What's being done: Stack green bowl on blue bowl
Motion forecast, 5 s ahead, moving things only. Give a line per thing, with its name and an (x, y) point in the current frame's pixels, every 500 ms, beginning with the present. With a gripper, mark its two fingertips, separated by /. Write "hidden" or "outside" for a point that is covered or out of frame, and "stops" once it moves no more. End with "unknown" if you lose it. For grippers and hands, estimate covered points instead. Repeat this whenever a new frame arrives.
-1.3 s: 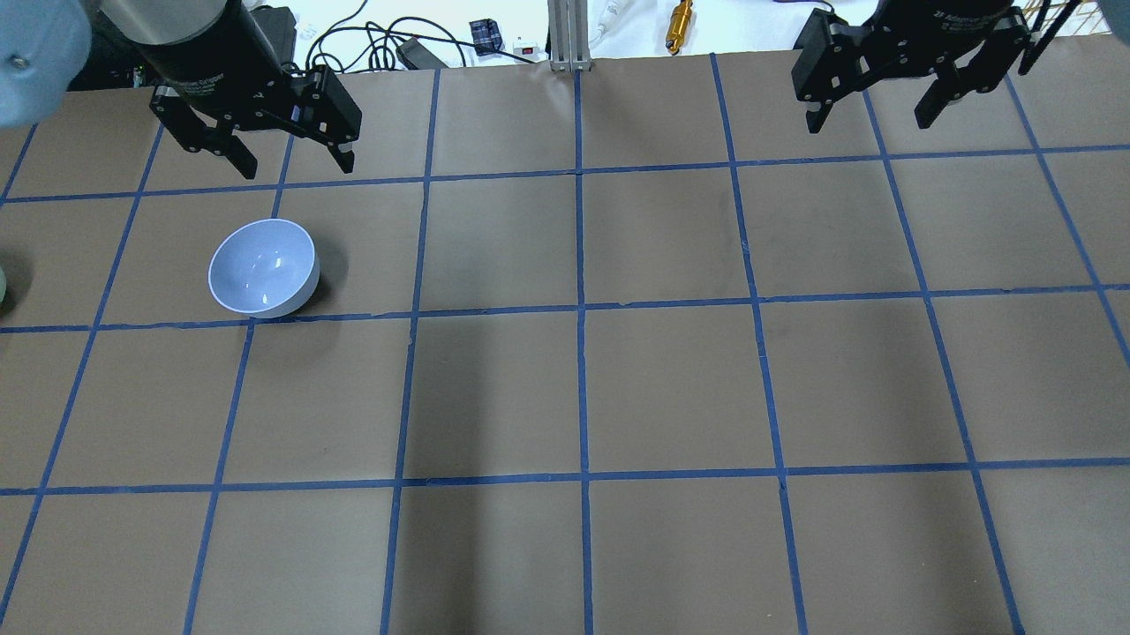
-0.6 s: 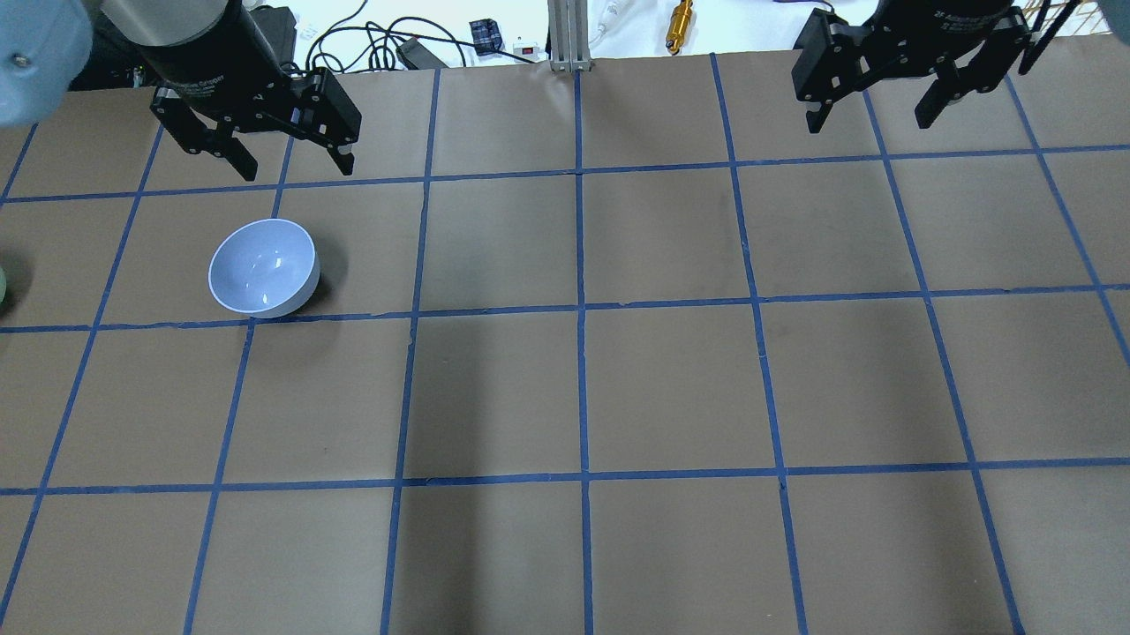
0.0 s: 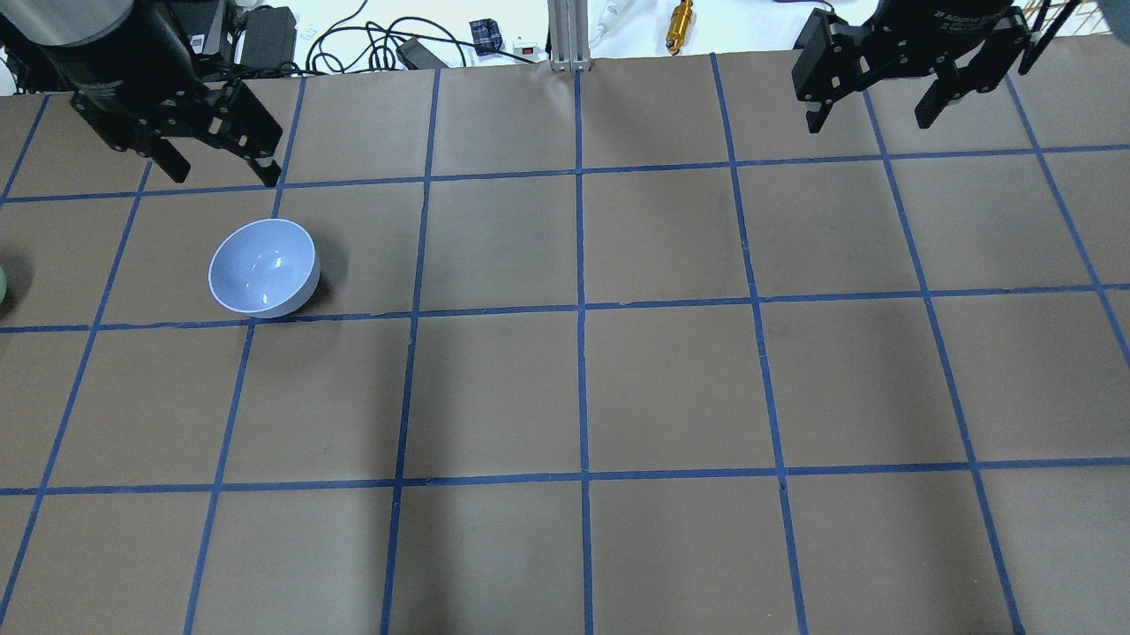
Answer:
robot's left gripper: (192, 177)/(276, 180) outside/(56, 233) outside outside outside outside outside outside outside outside (39, 209)/(37, 215)

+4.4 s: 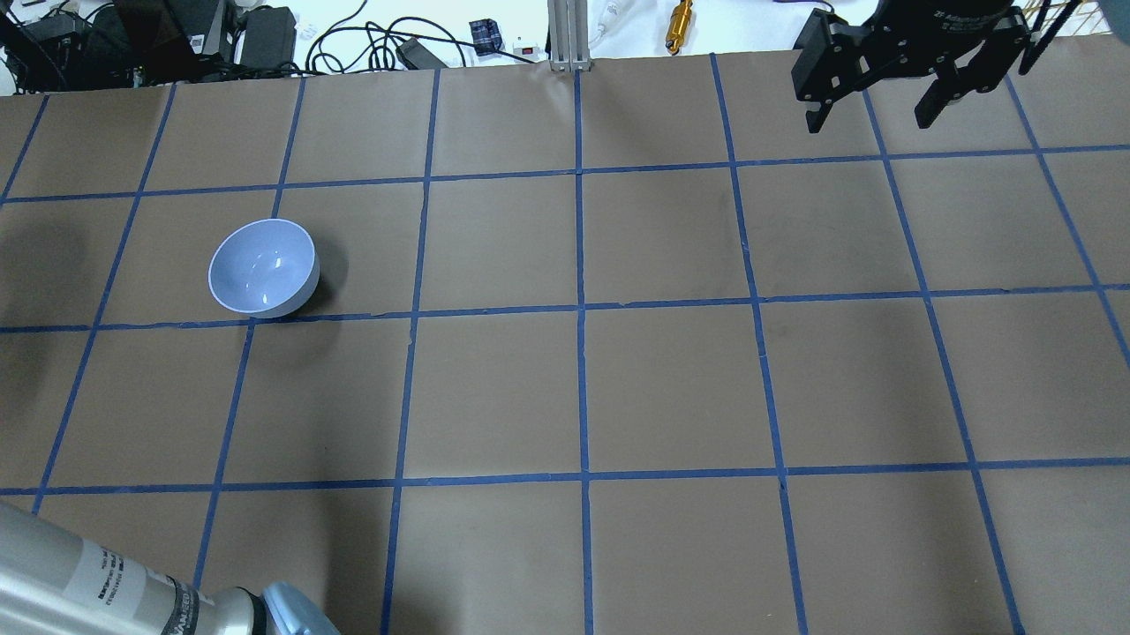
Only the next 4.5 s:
green bowl: hidden hidden (169, 155) (248, 191) (253, 221) (267, 254) (264, 259) stops
robot's left gripper: outside outside (159, 206)/(158, 211) (253, 254)/(253, 259) (246, 270)/(246, 275) (246, 266)/(244, 295) (212, 230)/(214, 292) (147, 203)/(179, 258) (224, 201)/(303, 212) (267, 205)/(356, 200)

